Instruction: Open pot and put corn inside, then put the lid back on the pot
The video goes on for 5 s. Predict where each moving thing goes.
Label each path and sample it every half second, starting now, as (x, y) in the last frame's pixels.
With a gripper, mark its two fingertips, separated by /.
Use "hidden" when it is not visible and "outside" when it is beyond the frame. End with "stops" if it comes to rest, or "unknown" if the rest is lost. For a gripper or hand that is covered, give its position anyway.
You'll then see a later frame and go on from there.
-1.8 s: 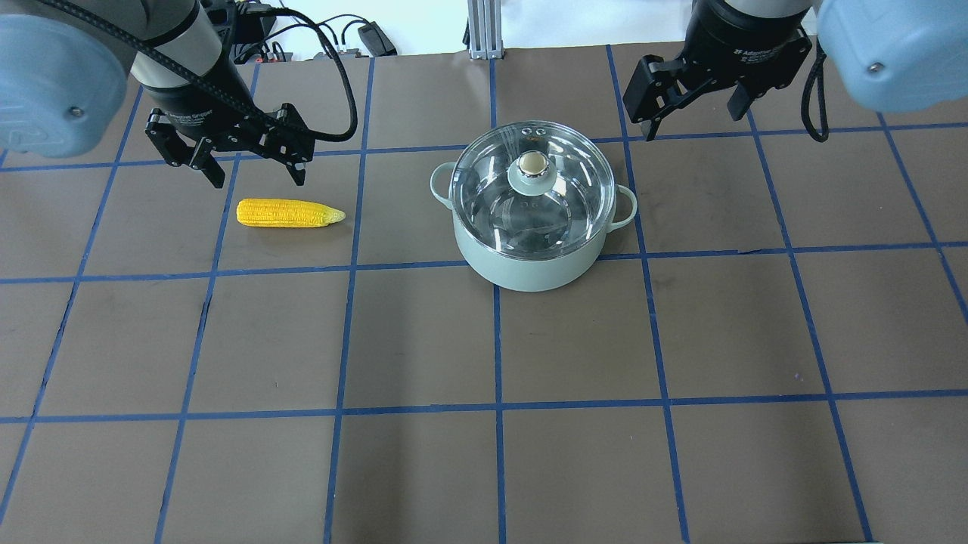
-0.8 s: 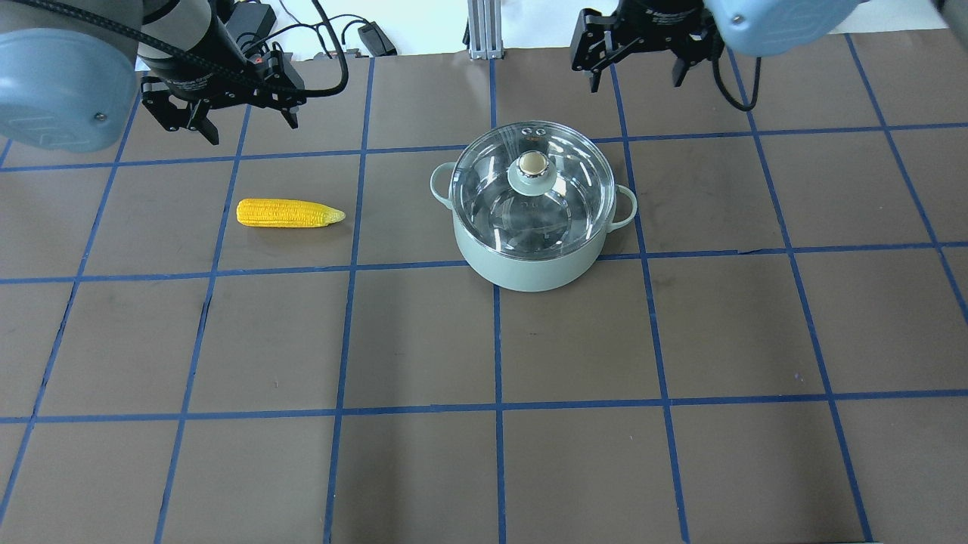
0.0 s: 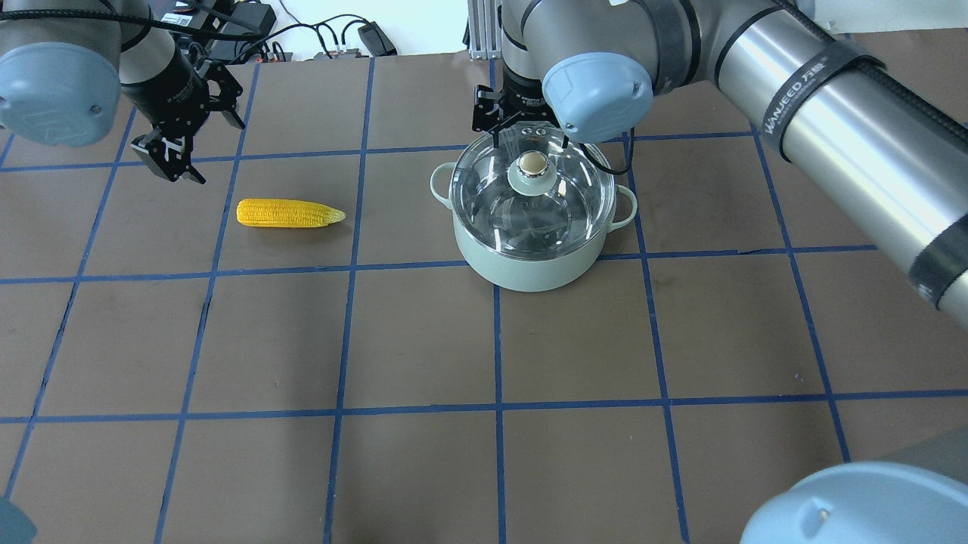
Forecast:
glass pot lid: (532, 189) (532, 189) (531, 188) (543, 175) (705, 128) (816, 133) (855, 136) stops
yellow corn cob: (289, 213) (289, 213) (289, 213) (289, 213) (289, 213) (289, 213) (288, 209) (282, 189) (340, 145) (447, 131) (508, 153)
robot's left gripper: (205, 183)/(237, 133) (251, 191)/(271, 143) (241, 193)/(254, 147) (250, 204)/(257, 160) (262, 219)/(269, 178) (268, 228)/(275, 189) (274, 226)/(278, 202) (266, 198)/(267, 177) (318, 152)/(318, 130) (430, 142)/(429, 120) (498, 174)/(499, 152)
robot's right gripper: (497, 146)/(558, 148) (498, 163)/(555, 164) (510, 165)/(542, 165) (520, 135)/(554, 136) (683, 98)/(722, 94) (826, 105)/(869, 95) (833, 105)/(875, 96) stops

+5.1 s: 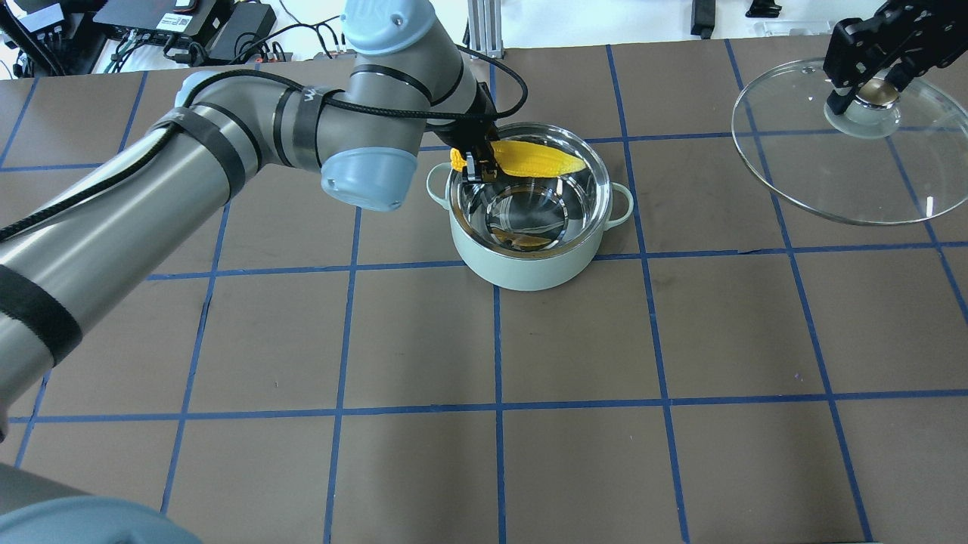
glass pot lid: (856, 141) (853, 140) (847, 138) (842, 135) (766, 125) (632, 128) (553, 154) (526, 176) (526, 184) stops
yellow corn cob: (517, 159) (532, 175) (531, 182) (530, 189) stops
robot's left gripper: (505, 178)/(506, 157) (512, 186)/(513, 165) (509, 196)/(511, 144) (486, 174)/(506, 118) (393, 133)/(435, 88) (257, 118)/(315, 88) (206, 129)/(276, 102) (193, 140)/(268, 126) (219, 140)/(294, 138) (240, 146)/(315, 147) (230, 153)/(307, 155)
robot's right gripper: (831, 110)/(873, 102) (830, 109)/(872, 102) (825, 108)/(867, 102) (815, 102)/(857, 98) (756, 90)/(798, 88) (597, 94)/(634, 97) (516, 128)/(549, 133) (509, 153)/(540, 159) (510, 160)/(541, 165) stops

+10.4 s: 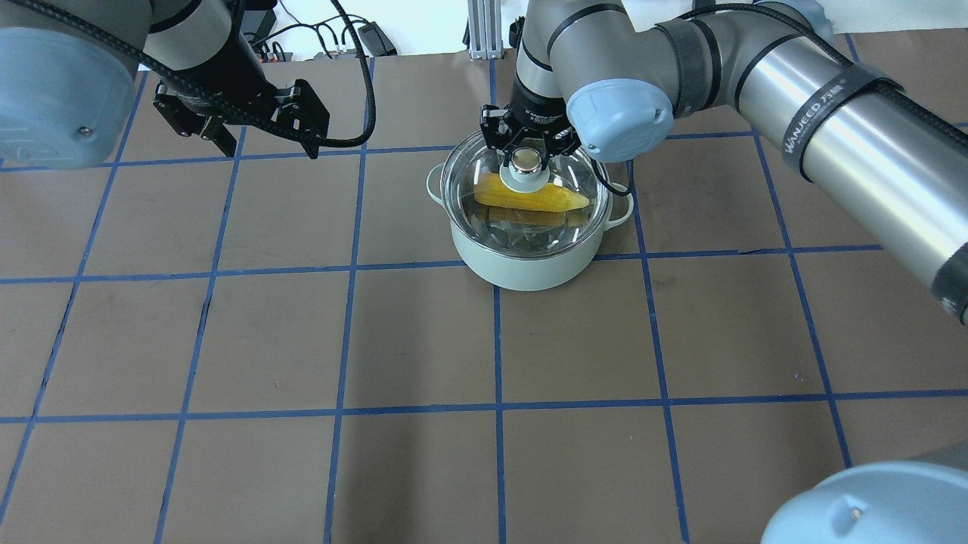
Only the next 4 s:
robot's right gripper: (507, 159)/(538, 163) (508, 158)/(540, 162) (508, 158)/(540, 162) (509, 157)/(541, 161) (511, 156)/(545, 160) (509, 149)/(552, 154) (583, 121)/(640, 121) (658, 126)/(728, 118) (657, 129)/(733, 120)

